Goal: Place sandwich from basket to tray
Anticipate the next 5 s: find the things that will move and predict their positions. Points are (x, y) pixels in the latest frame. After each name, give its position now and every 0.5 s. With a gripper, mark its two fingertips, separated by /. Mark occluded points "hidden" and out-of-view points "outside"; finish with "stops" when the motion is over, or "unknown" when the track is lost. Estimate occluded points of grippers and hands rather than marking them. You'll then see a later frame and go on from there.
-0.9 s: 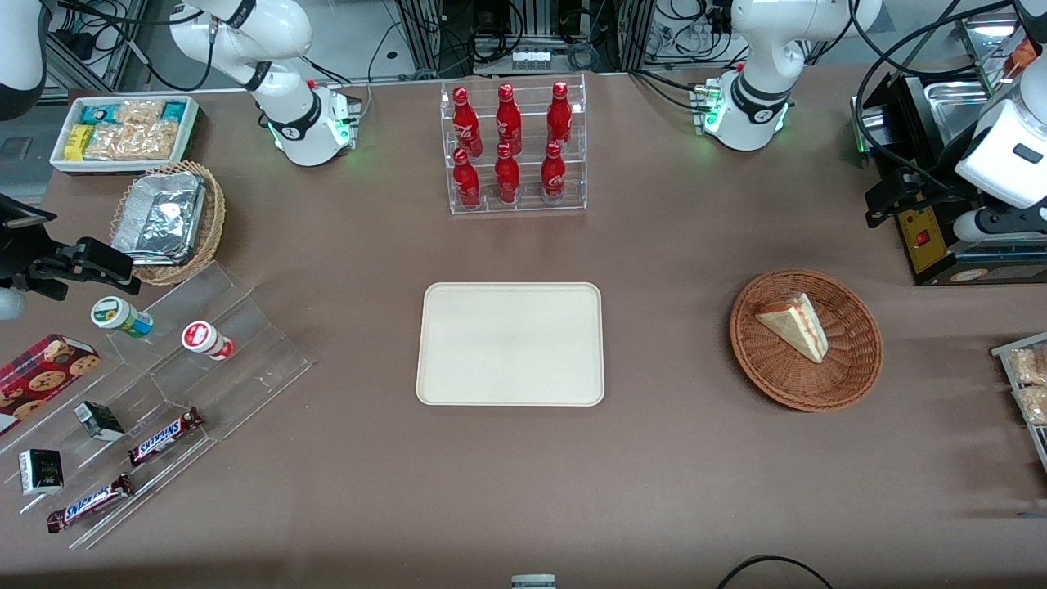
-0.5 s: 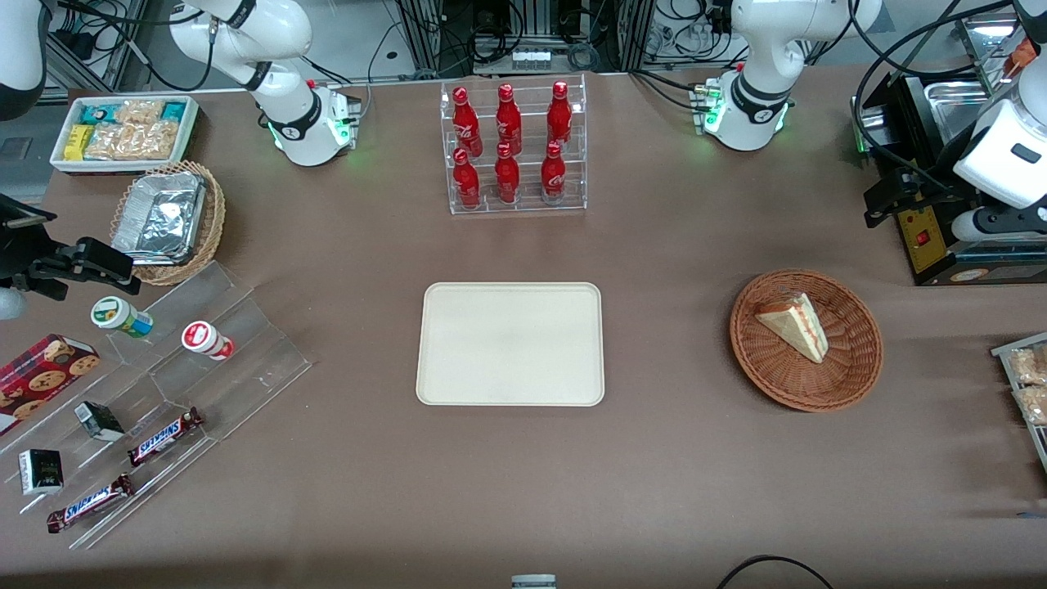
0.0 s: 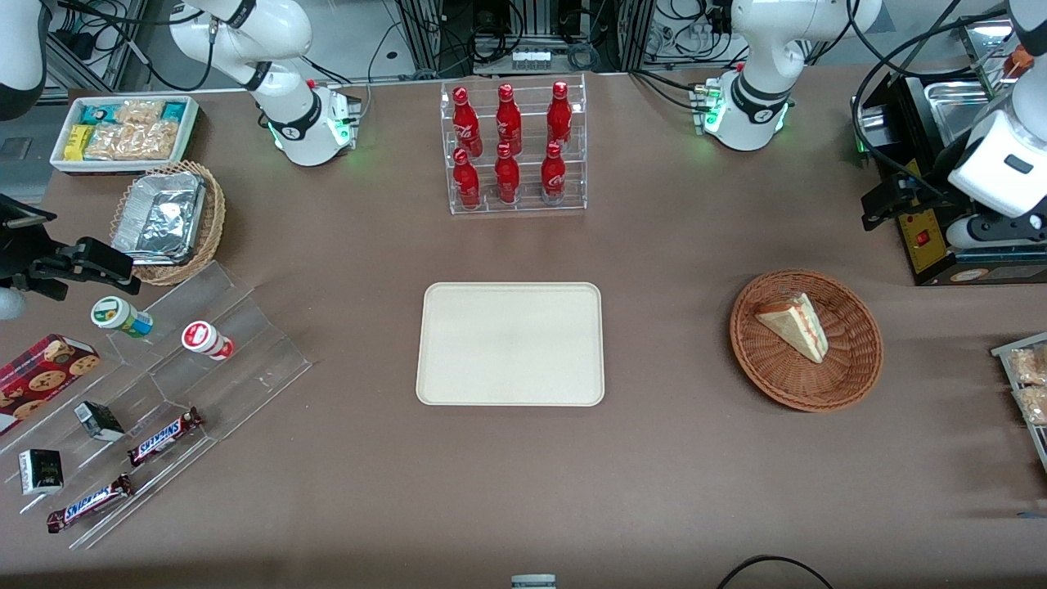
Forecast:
triangular sandwich: (795, 326) (795, 326) (795, 326) (795, 326) (795, 326) (795, 326) (797, 337) (727, 360) hidden hidden hidden
gripper: (868, 225)/(936, 219) (874, 259)/(932, 243) (844, 305)/(888, 281) (805, 335)/(832, 303) (788, 341)/(812, 308) (787, 333)/(800, 315) (796, 343)/(809, 329) (723, 363)/(739, 351) (615, 340)/(634, 336) (562, 330)/(581, 329) (546, 332)/(567, 331)

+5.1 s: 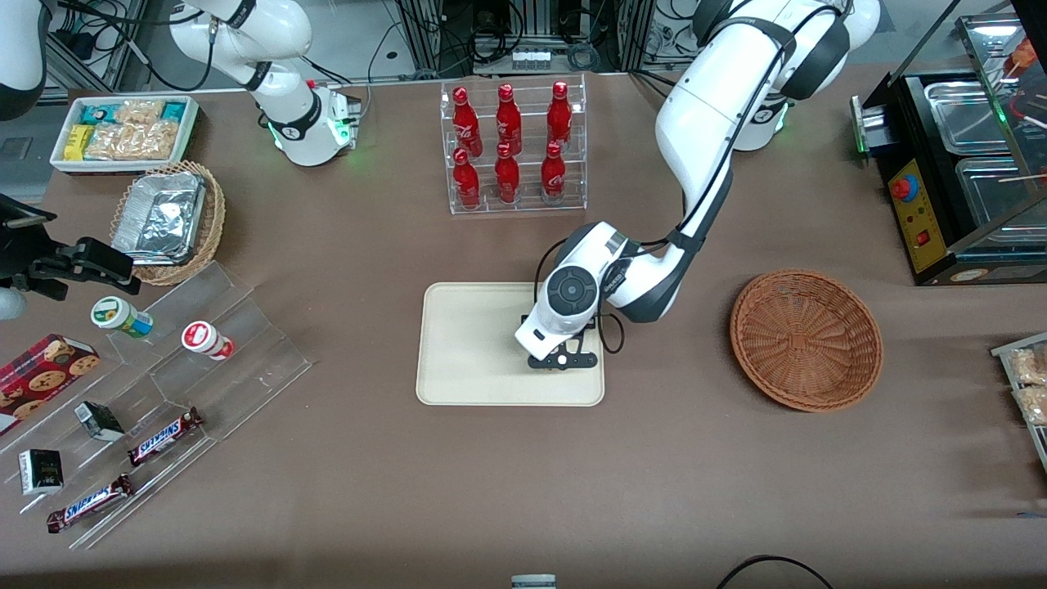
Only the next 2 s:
gripper: (544, 331)/(568, 331) (555, 341)/(600, 336) (691, 330)/(745, 314) (800, 302)/(859, 289) (847, 269)/(910, 258)

